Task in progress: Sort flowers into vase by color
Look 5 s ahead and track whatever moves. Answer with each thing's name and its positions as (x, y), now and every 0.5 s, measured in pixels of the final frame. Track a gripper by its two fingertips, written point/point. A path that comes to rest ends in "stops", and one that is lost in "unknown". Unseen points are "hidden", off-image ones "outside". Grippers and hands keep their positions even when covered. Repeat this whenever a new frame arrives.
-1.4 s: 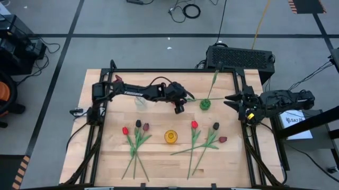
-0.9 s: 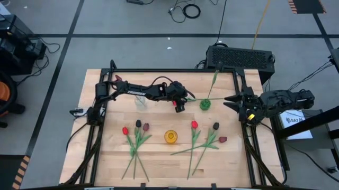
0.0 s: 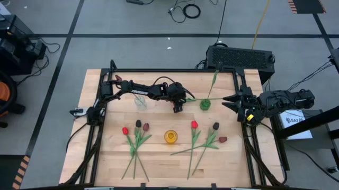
red tulip: (193, 100) (192, 100) (190, 99) (187, 99) (182, 98) (174, 96) (167, 95) (166, 100) (168, 102) (172, 99) (176, 97)
robot's left gripper: (182, 96)/(183, 103) (182, 99)/(182, 103) (179, 100)/(179, 101) (176, 99)/(176, 99) (172, 100)/(173, 100) (162, 99)/(162, 99) (155, 96)/(155, 97) (154, 103)/(154, 103) (154, 104)/(154, 104) (156, 98)/(156, 101) (154, 101)/(155, 110)
robot's right gripper: (221, 104)/(222, 100) (221, 104)/(222, 100) (221, 104)/(222, 100) (221, 104)/(222, 100) (216, 106)/(216, 102) (203, 111)/(204, 105) (194, 109)/(195, 103) (177, 109)/(179, 103) (173, 107)/(174, 103) (173, 106)/(173, 106) (179, 104)/(179, 104)

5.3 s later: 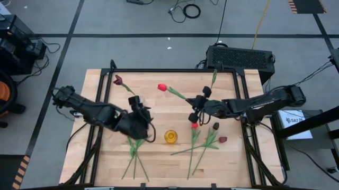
red tulip: (179, 95) (186, 95) (194, 98) (193, 104) (192, 107) (194, 111) (195, 113) (194, 112) (193, 105) (192, 102) (188, 101)
robot's left gripper: (151, 109)/(153, 118) (162, 116)/(165, 125) (187, 122)/(189, 131) (196, 115)/(198, 124) (198, 117)/(198, 121) (194, 116)/(194, 117) (187, 113)/(187, 113) (186, 113)/(186, 114) (182, 113)/(182, 117) (170, 117)/(170, 125) (154, 110)/(156, 118)
robot's right gripper: (186, 100)/(186, 100) (186, 101)/(186, 101) (192, 105)/(192, 105) (191, 108)/(191, 108) (190, 111)/(190, 111) (188, 113)/(188, 111) (188, 113)/(188, 108) (188, 111)/(188, 110) (188, 108)/(188, 108) (187, 106)/(187, 105) (184, 104)/(184, 104)

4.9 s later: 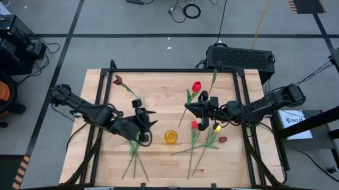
red tulip: (190, 100) (179, 103) (172, 106) (171, 110) (174, 112) stops
robot's left gripper: (156, 112)/(158, 120) (150, 110)/(151, 118) (150, 112)/(151, 120) (151, 112)/(152, 120) (150, 112)/(151, 120) (150, 112)/(151, 120) (146, 114)/(147, 122) (136, 126)/(138, 133) (130, 133)/(133, 138) (133, 137)/(136, 141) (134, 139)/(137, 143)
robot's right gripper: (185, 104)/(185, 104) (172, 109)/(172, 109) (170, 111)/(170, 111) (169, 115)/(169, 114) (168, 118)/(169, 113) (172, 121)/(174, 113) (191, 119)/(191, 109) (203, 119)/(202, 108) stops

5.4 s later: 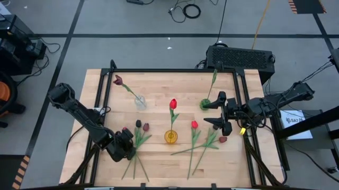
purple tulip: (137, 147) (137, 147) (137, 147) (137, 147) (137, 147) (137, 147) (137, 147) (135, 139) (137, 126) (138, 113) (142, 95)
black tulip: (137, 145) (137, 145) (137, 145) (137, 145) (137, 145) (137, 145) (137, 145) (125, 135) stops
red tulip: (134, 149) (134, 149) (134, 149) (134, 149) (134, 149) (134, 149) (134, 149) (122, 140) (116, 143) (113, 144) (113, 144)
robot's left gripper: (132, 144)/(136, 149) (125, 137)/(130, 141) (131, 133)/(135, 138) (135, 131)/(139, 135) (142, 131)/(145, 136) (142, 132)/(145, 137) (144, 130)/(145, 133) (148, 128)/(148, 129) (147, 115)/(147, 116) (149, 102)/(149, 103) (150, 83)/(151, 83)

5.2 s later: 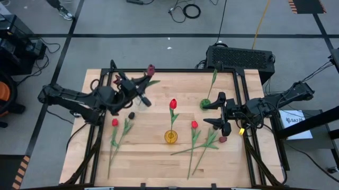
purple tulip: (145, 85) (147, 76) (145, 81) (144, 86) (142, 91) (141, 93) (141, 95) (141, 94) stops
robot's left gripper: (151, 75)/(152, 75) (152, 66)/(152, 67) (151, 66)/(151, 67) (147, 71)/(152, 75) (147, 83)/(151, 88) (144, 89)/(149, 94) (139, 88)/(145, 92) (140, 97)/(144, 102) (140, 115)/(142, 122) (125, 131)/(127, 137) (123, 137)/(127, 141)

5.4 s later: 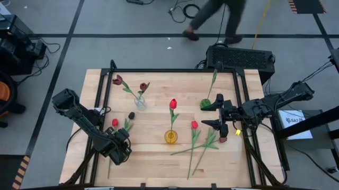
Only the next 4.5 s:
black tulip: (123, 135) (123, 135) (126, 136) (127, 136) (127, 136) (128, 136) (130, 137) (131, 136) (131, 137) (135, 141)
robot's left gripper: (122, 138)/(126, 143) (122, 138)/(126, 143) (125, 140)/(125, 141) (128, 144)/(128, 144) (126, 140)/(128, 142) (125, 137)/(129, 141) (128, 137)/(129, 139) (129, 138)/(129, 138) (129, 138)/(129, 138) (132, 144)/(132, 144)

